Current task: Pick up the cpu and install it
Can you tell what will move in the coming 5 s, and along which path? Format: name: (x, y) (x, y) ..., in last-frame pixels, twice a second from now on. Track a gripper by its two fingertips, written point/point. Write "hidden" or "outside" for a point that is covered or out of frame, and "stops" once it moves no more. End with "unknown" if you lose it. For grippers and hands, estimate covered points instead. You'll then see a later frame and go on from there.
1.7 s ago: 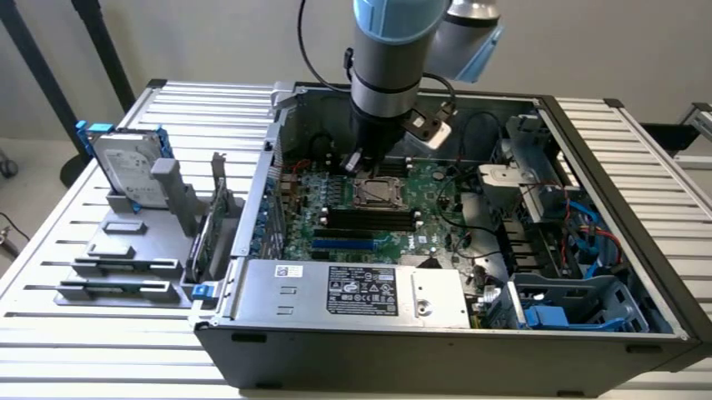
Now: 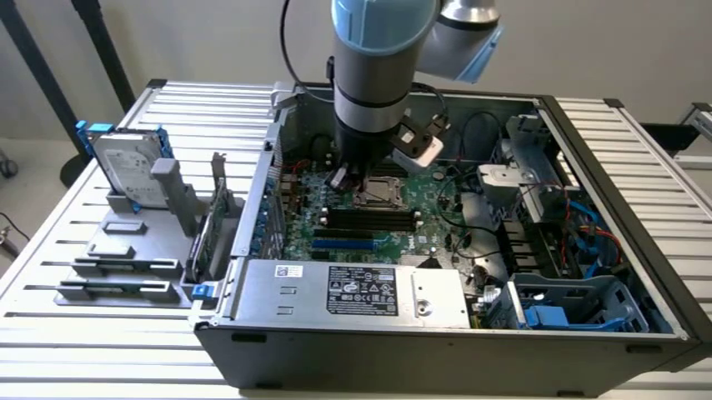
gripper: (359, 188)/(359, 188) (355, 192)/(355, 191) (354, 194)/(354, 193) (351, 194)/(351, 194) (350, 197)/(350, 197) (350, 200)/(350, 200) (349, 203)/(349, 202) (349, 203)/(349, 203) (349, 204)/(349, 204) (348, 202)/(348, 202) (347, 197)/(347, 197)

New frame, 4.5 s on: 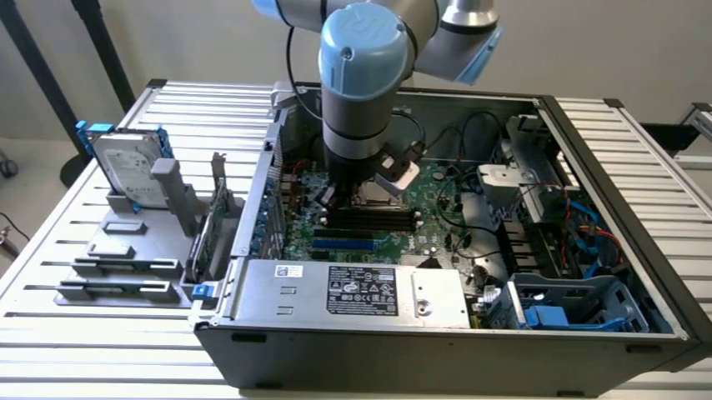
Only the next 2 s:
gripper: (348, 202)/(348, 202) (347, 197)/(347, 197) (346, 190)/(346, 190) (345, 182)/(346, 182) (344, 174)/(345, 174)

